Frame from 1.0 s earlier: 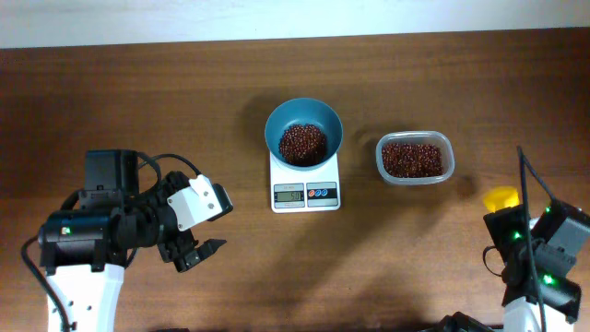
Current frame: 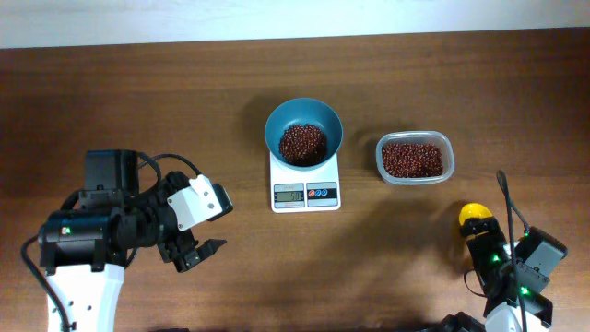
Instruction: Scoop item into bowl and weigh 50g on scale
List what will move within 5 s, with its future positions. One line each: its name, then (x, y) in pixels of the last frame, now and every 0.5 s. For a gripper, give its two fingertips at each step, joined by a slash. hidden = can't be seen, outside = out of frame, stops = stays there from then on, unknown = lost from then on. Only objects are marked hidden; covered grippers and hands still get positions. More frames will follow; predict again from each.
yellow measuring scoop: (480, 234) (484, 246) (479, 247) stops
robot's right gripper: (471, 220)/(485, 259) (484, 235)/(503, 277) (483, 231)/(511, 272) (474, 244)/(507, 284) (493, 197)/(530, 234) (486, 215)/(526, 249) (474, 201)/(524, 222) (461, 199)/(509, 213) (426, 198)/(476, 198) stops

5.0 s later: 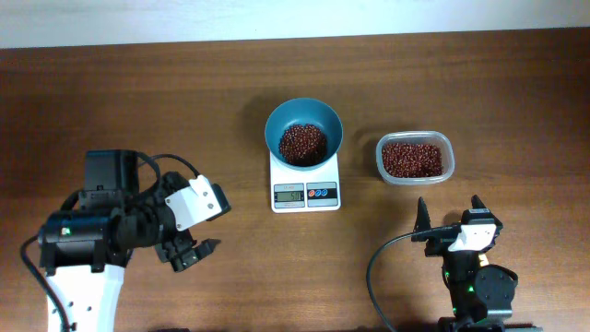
robot's left gripper: (195, 192)/(216, 239) (167, 198)/(192, 245) (192, 177)/(229, 221) (215, 190)/(251, 226) (231, 191)/(264, 222) (168, 182)/(217, 202) (149, 210)/(199, 212) (143, 211)/(193, 211) stops

